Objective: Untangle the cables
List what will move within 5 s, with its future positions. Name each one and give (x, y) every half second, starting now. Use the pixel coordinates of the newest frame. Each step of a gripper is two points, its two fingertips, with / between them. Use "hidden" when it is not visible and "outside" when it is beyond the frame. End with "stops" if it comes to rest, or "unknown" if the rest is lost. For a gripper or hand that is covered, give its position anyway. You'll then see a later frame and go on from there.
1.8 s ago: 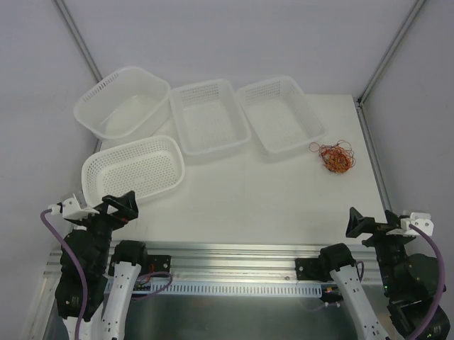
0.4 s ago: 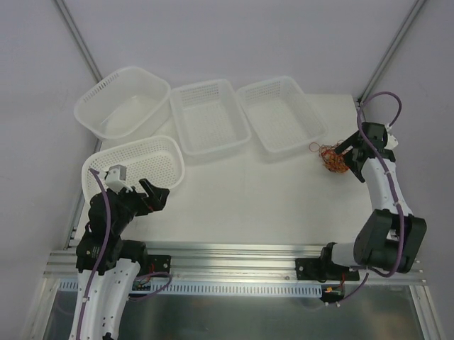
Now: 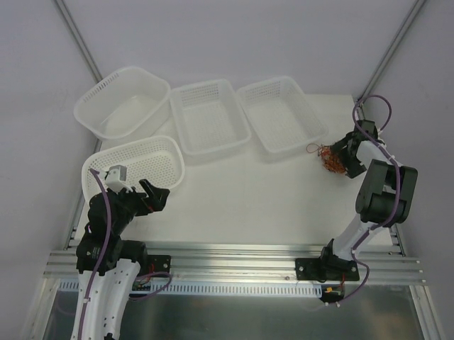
tangled bundle of orange and red cables: (333, 159) (327, 167) (282, 186) (261, 199) (260, 203) (259, 205) (262, 201) (261, 201) (265, 202) (275, 196) (279, 196)
thin red-orange cable: (330, 157) (324, 166) (279, 186) (257, 201) (255, 205) (255, 205) (259, 203) (257, 202) (257, 202) (254, 193) (254, 191)
thin black cable: (334, 158) (328, 167) (282, 185) (262, 198) (260, 201) (260, 202) (262, 200) (261, 200) (266, 201) (274, 195) (279, 196)
robot's left gripper: (145, 193)/(167, 189) (148, 192)/(169, 189) (164, 195)/(183, 194) (190, 205)/(208, 209) (210, 211)/(231, 216) (208, 214)/(229, 214) (216, 215)/(236, 216) (233, 210)/(249, 212) (236, 209)/(236, 209) (208, 179)/(209, 179) (201, 176)/(201, 176)
robot's right gripper: (334, 155)/(347, 173) (337, 178)/(337, 178) (294, 187)/(294, 187) (270, 203)/(282, 205) (270, 197)/(293, 196) (258, 209)/(281, 203) (275, 206)/(275, 206) (272, 206)/(272, 206) (275, 206)/(275, 206) (288, 190)/(288, 190) (305, 193)/(314, 196)

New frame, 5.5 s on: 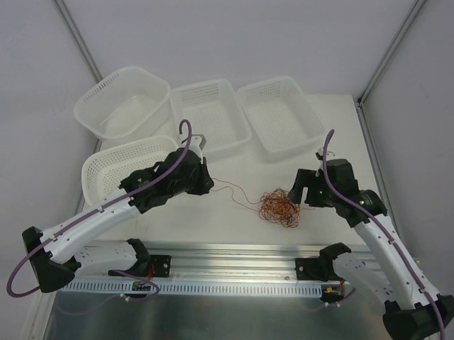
tangled bundle of orange and red cables: (279, 208) (283, 205) (295, 201) (303, 199) stops
thin red-orange cable: (257, 200) (241, 186) (205, 166) (190, 160) (200, 155) (203, 139) (185, 118) (156, 127) (140, 160) (134, 179) (133, 183)
thin black cable: (279, 206) (283, 204) (294, 200) (302, 199) stops
robot's left gripper: (213, 183)/(213, 183) (203, 162)/(204, 162) (142, 131)/(143, 131) (158, 132)/(158, 132) (183, 120)/(184, 120) (179, 95)/(180, 95) (157, 58)/(158, 58) (117, 67)/(117, 67) (111, 128)/(112, 128) (103, 157)/(126, 146) (140, 153)/(165, 148)
robot's right gripper: (289, 195)/(310, 197) (285, 208)/(306, 210) (312, 201)/(326, 208) (319, 184)/(337, 193) (302, 184)/(325, 189) (298, 201)/(320, 201) (295, 204)/(316, 204) (293, 204)/(314, 204) (293, 203)/(313, 203) (300, 201)/(323, 206) (301, 202)/(322, 209)

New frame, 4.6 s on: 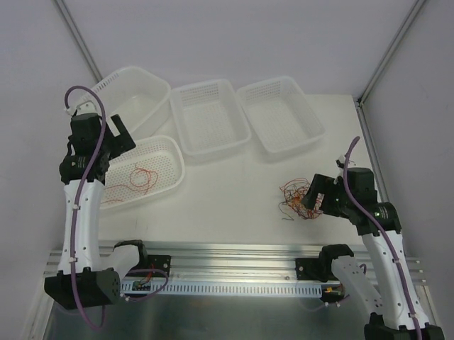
tangled bundle of orange and red cables: (303, 199) (300, 199) (283, 195) (282, 192) (282, 192) (266, 198) (258, 202) (258, 203) (253, 202) (234, 195) (224, 194)
thin black cable: (302, 199) (299, 199) (283, 193) (282, 191) (282, 191) (266, 196) (258, 199) (258, 199) (256, 197) (273, 167) (306, 144)
robot's left gripper: (102, 152)/(129, 139) (157, 162)/(181, 160) (187, 182)/(209, 181) (235, 176)/(258, 178) (264, 187)/(280, 189) (250, 204)/(250, 204) (243, 206)/(243, 207) (242, 206)/(243, 206) (237, 204)/(237, 204) (208, 196)/(209, 196) (200, 203)/(201, 202)
robot's right gripper: (303, 201)/(327, 207) (293, 203)/(313, 209) (250, 194)/(270, 192) (298, 182)/(318, 188) (298, 186)/(318, 193) (286, 191)/(303, 196) (272, 191)/(287, 194) (262, 186)/(271, 186) (268, 183)/(268, 183) (322, 126)/(322, 126) (380, 94)/(380, 94)

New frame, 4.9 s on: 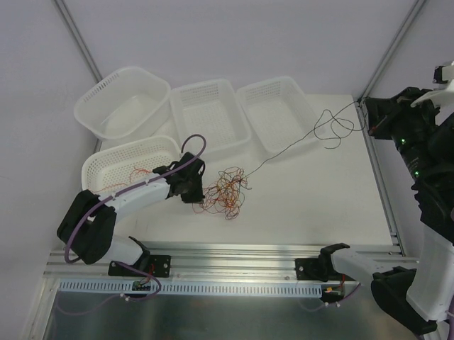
tangled bundle of orange and red cables: (224, 193) (222, 195) (223, 195) (223, 195) (222, 196) (221, 194) (219, 193) (217, 194) (215, 195) (214, 197) (214, 198)
thin black cable: (306, 143) (304, 150) (293, 178) (287, 194) (287, 194) (290, 184) (292, 170) (292, 160) (292, 149) (295, 170) (297, 190)
robot's left gripper: (202, 201)/(203, 201) (192, 201)/(193, 201) (205, 196)/(206, 196) (204, 197)/(205, 197) (203, 199)/(204, 199) (198, 198)/(198, 198) (187, 198)/(187, 197) (181, 205)/(182, 205) (179, 210)/(180, 210) (178, 207)/(179, 207) (178, 196)/(200, 194)
robot's right gripper: (371, 98)/(371, 98) (370, 109)/(370, 109) (304, 177)/(323, 179) (266, 190)/(280, 187) (260, 192)/(269, 190) (273, 184)/(273, 184) (335, 123)/(335, 123) (345, 106)/(345, 106) (351, 90)/(351, 90) (335, 126)/(335, 126) (301, 174)/(317, 178)

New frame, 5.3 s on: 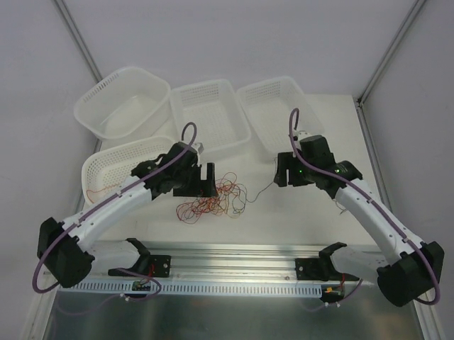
tangled bundle of orange and red cables: (214, 198) (212, 199) (211, 200) (209, 201) (202, 203) (198, 203) (198, 203) (199, 203) (199, 202) stops
thin black cable: (295, 187) (292, 187) (292, 187) (292, 186) (295, 193) (297, 196) (297, 194) (297, 191) (301, 180) (316, 156) (314, 169)
robot's left gripper: (194, 194)/(217, 194) (204, 200)/(221, 200) (204, 202)/(221, 202) (205, 204)/(215, 204) (202, 206)/(203, 206) (200, 207)/(201, 207) (201, 206)/(202, 206) (199, 206)/(202, 206) (196, 209)/(201, 208) (189, 208)/(195, 207) (185, 210)/(191, 209)
robot's right gripper: (276, 180)/(292, 178) (247, 185)/(257, 185) (243, 185)/(248, 185) (245, 186)/(245, 186) (287, 140)/(287, 140) (279, 152)/(286, 152) (249, 182)/(266, 183) (259, 184)/(259, 184) (299, 141)/(299, 141) (348, 115)/(348, 115) (352, 105)/(352, 105)

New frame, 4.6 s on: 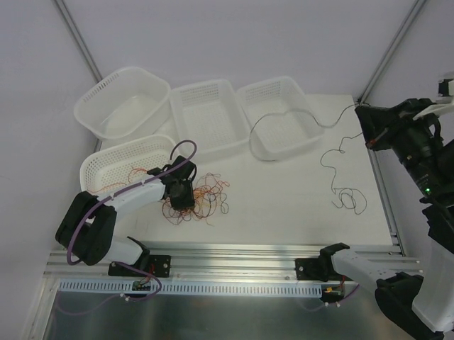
tangled bundle of orange and red cables: (196, 199) (199, 199) (209, 197) (214, 196) stops
thin black cable: (321, 149) (312, 176) (308, 191) (304, 195) (301, 195) (301, 193) (305, 179) (309, 164) (297, 168) (292, 170) (292, 170)
robot's left gripper: (187, 208)/(193, 207) (186, 208)/(193, 207) (208, 193)/(217, 193) (204, 187)/(227, 186) (191, 170)/(214, 174) (163, 151)/(190, 154) (159, 150)/(186, 152) (159, 151)/(186, 153) (160, 152)/(186, 154) (159, 152)/(185, 154) (154, 151)/(180, 151)
robot's right gripper: (361, 106)/(361, 106) (334, 120)/(334, 120) (326, 186)/(330, 188) (321, 184)/(342, 197) (328, 183)/(346, 196) (336, 191)/(336, 191) (355, 145)/(355, 145) (317, 81)/(317, 81) (285, 103)/(303, 103) (275, 167)/(293, 162) (269, 190)/(282, 186)

